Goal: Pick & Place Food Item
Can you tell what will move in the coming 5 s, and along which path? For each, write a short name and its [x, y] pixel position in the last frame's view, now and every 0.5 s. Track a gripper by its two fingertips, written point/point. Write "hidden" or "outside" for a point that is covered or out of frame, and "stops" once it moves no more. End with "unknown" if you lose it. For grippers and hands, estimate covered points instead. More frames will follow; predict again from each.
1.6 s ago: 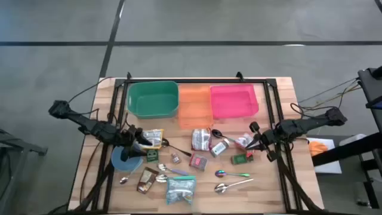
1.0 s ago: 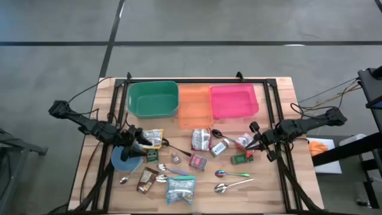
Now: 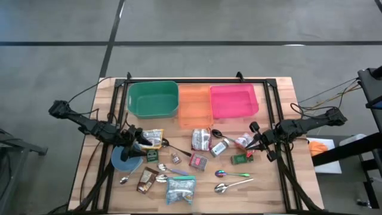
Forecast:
robot's left gripper: [152, 146]/[147, 155] [152, 146]/[147, 155] [152, 146]/[147, 155] [152, 145]/[147, 156] [152, 139]/[147, 152] [152, 130]/[150, 142] [150, 122]/[150, 135] stops
robot's right gripper: [246, 150]/[245, 149] [246, 150]/[245, 149] [246, 150]/[245, 149] [246, 150]/[245, 149] [250, 146]/[249, 145] [253, 144]/[252, 143] [248, 133]/[248, 132] [238, 128]/[238, 127] [241, 123]/[241, 122] [238, 126]/[238, 125] [236, 130]/[237, 128]

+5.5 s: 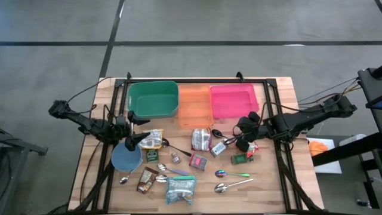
red and white snack packet: [246, 144] hidden [246, 144] [246, 144] [246, 143] [246, 142] [246, 131] [245, 116] [245, 102] hidden hidden
robot's left gripper: [150, 121]/[150, 134] [150, 121]/[149, 133] [151, 123]/[150, 134] [151, 125]/[151, 136] [148, 122]/[147, 133] [145, 118]/[142, 129] [143, 117]/[142, 129] [143, 117]/[142, 129] [143, 116]/[143, 128] [141, 112]/[141, 124] [140, 109]/[142, 121]
robot's right gripper: [233, 136]/[237, 127] [237, 145]/[241, 136] [243, 149]/[248, 139] [247, 150]/[253, 142] [246, 151]/[252, 143] [247, 149]/[253, 145] [249, 148]/[249, 148] [249, 137]/[249, 137] [250, 105]/[250, 105] [243, 96]/[243, 96] [241, 95]/[241, 95]

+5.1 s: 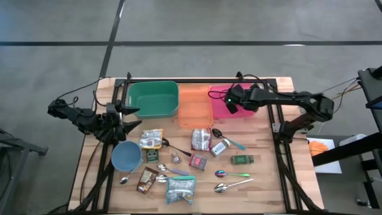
robot's left gripper: [140, 109]/[142, 121] [140, 110]/[142, 122] [140, 110]/[142, 122] [140, 110]/[142, 122] [140, 110]/[142, 122] [148, 114]/[151, 127] [157, 137]/[158, 151] [164, 144]/[163, 158] [174, 149]/[167, 161] [178, 153]/[170, 163] [179, 152]/[171, 162]
robot's right gripper: [241, 96]/[241, 96] [243, 97]/[243, 97] [245, 97]/[245, 97] [243, 102]/[244, 101] [241, 101]/[246, 97] [236, 106]/[242, 102] [229, 115]/[234, 110] [228, 118]/[233, 112] [228, 119]/[233, 113] [227, 122]/[231, 116] [226, 122]/[231, 116]

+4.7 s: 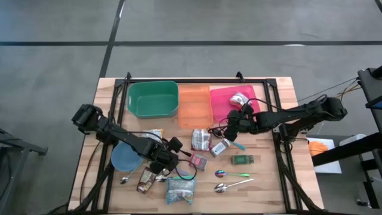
robot's left gripper: [179, 151]/[170, 162] [179, 152]/[171, 162] [177, 156]/[172, 161] [176, 155]/[172, 160] [177, 152]/[174, 158] [180, 150]/[178, 158] [180, 150]/[178, 157] [178, 153]/[176, 160] [178, 155]/[176, 161] [178, 155]/[176, 162] [180, 152]/[175, 164]
robot's right gripper: [227, 122]/[231, 116] [226, 122]/[231, 116] [225, 122]/[229, 116] [224, 123]/[228, 117] [212, 134]/[214, 127] [201, 152]/[200, 144] [188, 158]/[186, 149] [182, 158]/[179, 144] [182, 163]/[177, 149] [180, 162]/[177, 155] [180, 159]/[179, 151]

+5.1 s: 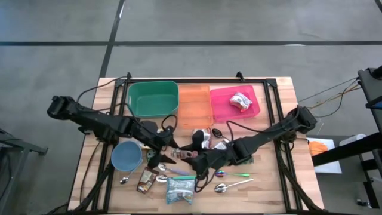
small clear spice jar: [180, 154] [184, 153] [183, 153] [182, 155] [182, 155] [184, 150] [183, 130] [182, 114] hidden hidden hidden
robot's left gripper: [180, 151]/[175, 164] [186, 142]/[180, 158] [188, 145]/[180, 161] [185, 151]/[179, 162] [184, 154]/[179, 162] [186, 148]/[183, 157] [186, 128]/[186, 135] [181, 108]/[183, 114] [186, 107]/[188, 113] [185, 112]/[185, 118] [185, 115]/[185, 121]
robot's right gripper: [181, 158]/[180, 150] [185, 156]/[187, 148] [185, 156]/[187, 149] [184, 159]/[186, 152] [184, 160]/[185, 152] [186, 156]/[189, 143] [196, 146]/[200, 130] [210, 134]/[216, 119] [215, 128]/[220, 114] stops

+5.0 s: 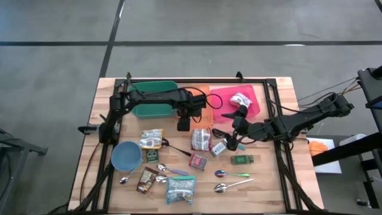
robot's left gripper: [185, 115]/[185, 121] [186, 115]/[185, 121] [185, 117]/[184, 123] [186, 117]/[185, 123] [186, 117]/[185, 124] [186, 114]/[185, 124] [186, 108]/[186, 119] [184, 123]/[180, 134] [180, 142]/[175, 152] [177, 145]/[173, 154] [175, 149]/[175, 150]

